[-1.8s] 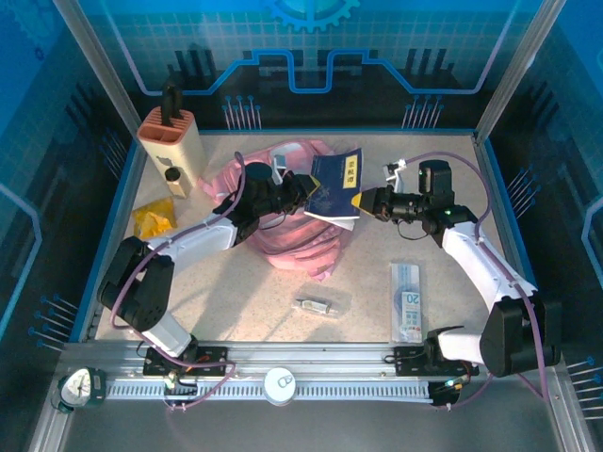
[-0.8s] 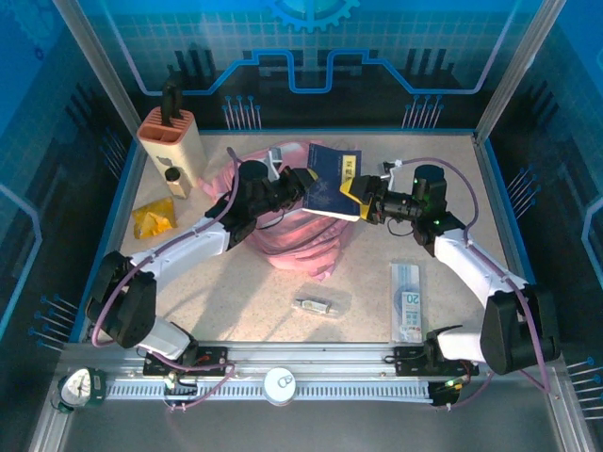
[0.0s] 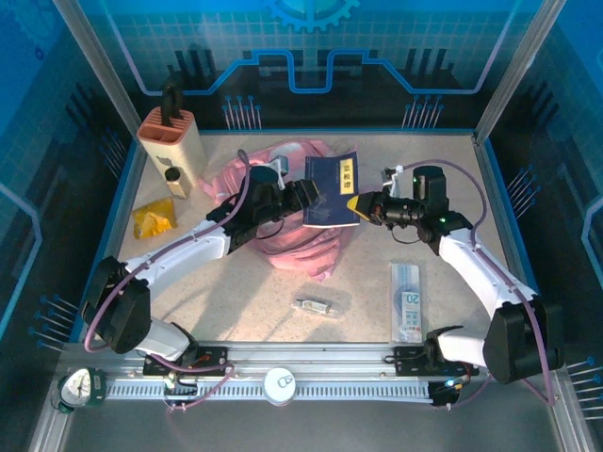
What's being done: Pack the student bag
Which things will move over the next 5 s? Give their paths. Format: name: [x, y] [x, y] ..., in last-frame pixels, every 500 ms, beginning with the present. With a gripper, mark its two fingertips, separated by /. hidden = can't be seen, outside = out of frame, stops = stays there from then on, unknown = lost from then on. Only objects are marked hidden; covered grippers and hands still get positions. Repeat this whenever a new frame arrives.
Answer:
dark blue book: [332, 190] [361, 208] [376, 222] [375, 224] [374, 225] [363, 223] [338, 215] [313, 208] [297, 204] stops
robot's left gripper: [307, 192]/[316, 189] [299, 218]/[319, 226] [305, 221]/[322, 236] [306, 218]/[320, 230] [310, 214]/[315, 218] [303, 185]/[304, 186] [293, 169]/[294, 170] [292, 168]/[293, 169] [292, 167]/[293, 168] [292, 167]/[293, 168] [291, 175]/[295, 177]
robot's right gripper: [350, 205]/[350, 205] [377, 221]/[378, 222] [392, 235]/[393, 235] [391, 236]/[392, 236] [392, 236]/[392, 236] [379, 237]/[380, 237] [329, 225]/[329, 226] [313, 207]/[323, 212] [314, 232]/[320, 232] [310, 217]/[318, 217] [324, 234]/[349, 230]

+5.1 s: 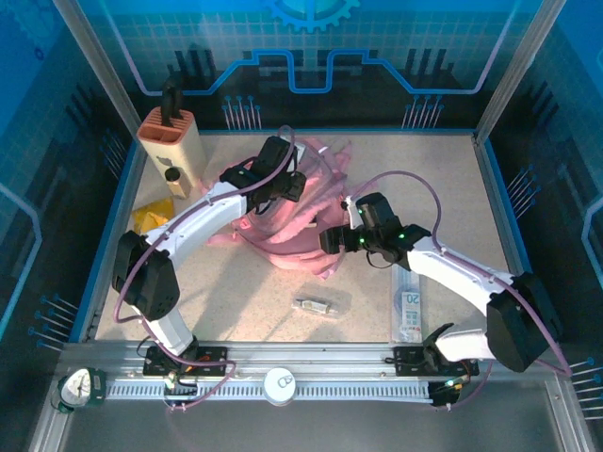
pink backpack: [287, 203] [287, 202] [287, 201] [288, 199] [291, 195] [294, 191] [302, 190] [309, 190] stops
robot's left gripper: [291, 180]/[298, 182] [249, 212]/[271, 210] [215, 237]/[231, 226] [230, 221]/[236, 216] [247, 220]/[248, 219] [275, 232]/[276, 231] [291, 235]/[291, 234] [297, 236]/[297, 235] stops
robot's right gripper: [324, 238]/[350, 231] [303, 265]/[330, 252] [286, 280]/[312, 268] [283, 279]/[310, 268] [308, 234]/[336, 231] [334, 216]/[365, 213] [315, 252]/[344, 243] [302, 252]/[317, 248] [310, 245]/[319, 244] stops

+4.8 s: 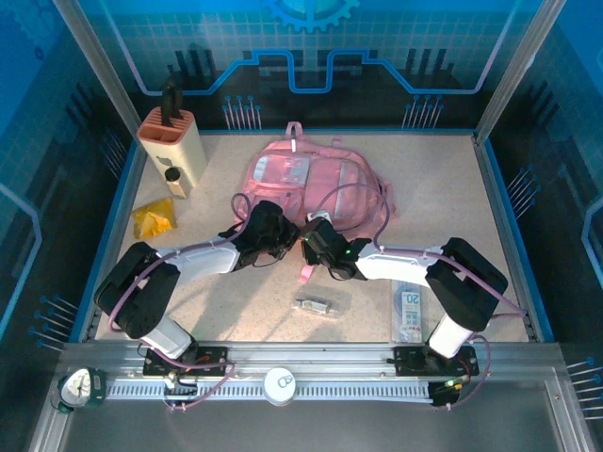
pink backpack: [311, 190] [311, 190] [306, 190] [303, 190] [303, 190] [303, 190] [298, 189] [298, 189] [301, 190] stops
robot's left gripper: [299, 234]/[300, 234] [299, 232]/[300, 232] [279, 224]/[279, 223] [267, 219]/[271, 215] [290, 255]/[302, 240] [312, 249]/[317, 242] [303, 237]/[303, 237] [282, 233]/[283, 232] [268, 219]/[275, 214] [268, 247]/[284, 231] [289, 249]/[299, 235]
robot's right gripper: [308, 244]/[316, 243] [314, 242]/[315, 241] [343, 246]/[343, 245] [335, 253]/[335, 253] [332, 256]/[332, 256] [332, 256]/[332, 256] [345, 241]/[345, 241] [349, 241]/[350, 241] [322, 255]/[323, 255] stops

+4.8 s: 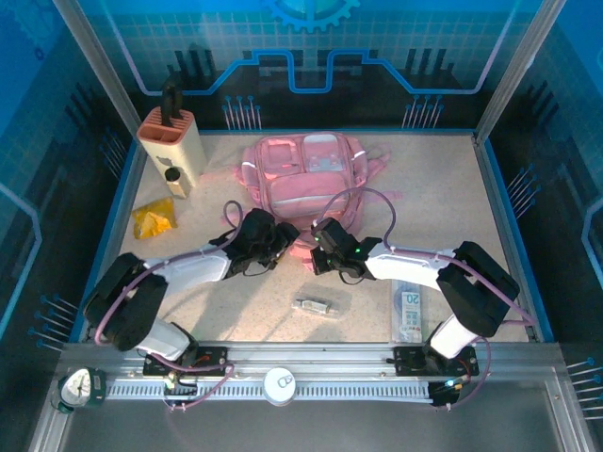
pink backpack: [305, 192] [305, 192] [301, 193] [294, 195] [292, 195] [292, 195] [288, 196] [283, 197] stops
robot's left gripper: [283, 252]/[297, 236] [291, 244]/[292, 242] [251, 229]/[252, 228] [231, 234]/[241, 221] [270, 266]/[284, 247] [289, 255]/[296, 242] [273, 245]/[274, 245] [255, 253]/[259, 247] [254, 245]/[269, 233] [270, 245]/[292, 234] [278, 243]/[306, 232]
robot's right gripper: [319, 256]/[319, 256] [320, 256]/[321, 256] [330, 244]/[330, 244] [309, 254]/[310, 254] [309, 254]/[309, 254] [309, 256]/[310, 256] [321, 240]/[321, 240] [327, 234]/[330, 233] [324, 212]/[340, 216] [319, 205]/[334, 211] [320, 205]/[329, 210]

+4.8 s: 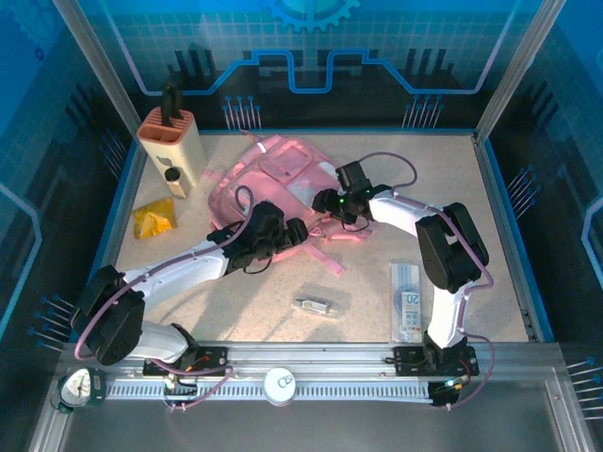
pink backpack: [281, 198] [283, 197] [292, 195] [301, 192] stops
robot's left gripper: [275, 243]/[301, 231] [291, 247]/[313, 240] [293, 250]/[305, 247] [283, 228]/[301, 224] [317, 219]/[332, 219] [317, 217]/[333, 219] [310, 209]/[323, 210] [316, 211]/[324, 212] [320, 205]/[325, 206] [312, 209]/[312, 209] [311, 212]/[317, 213]
robot's right gripper: [317, 207]/[334, 214] [326, 202]/[326, 202] [335, 198]/[336, 199] [339, 195]/[339, 195] stops

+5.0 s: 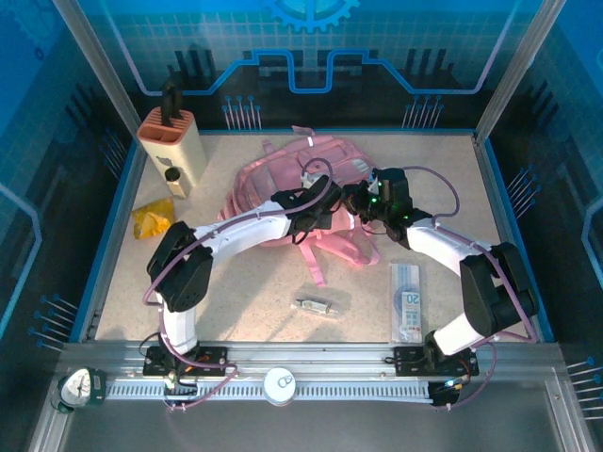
pink backpack: [300, 191] [299, 191] [293, 190] [293, 190] [299, 189] [311, 185] stops
robot's left gripper: [311, 213]/[317, 213] [312, 214]/[314, 214] [300, 217]/[300, 217] [301, 219]/[301, 219] [290, 221]/[290, 221] [291, 222]/[291, 222] [309, 222]/[309, 222] [310, 222]/[310, 222] [309, 221]/[309, 221] [283, 217]/[283, 217] [299, 222]/[299, 222]
robot's right gripper: [337, 193]/[337, 193] [337, 190]/[337, 190] [336, 195]/[337, 196] [319, 207]/[325, 217] [329, 205]/[330, 205] [346, 186]/[347, 187] [344, 191]/[356, 200] [324, 210]/[333, 219] [322, 208]/[326, 213] [337, 208]/[338, 208] [341, 189]/[346, 193]

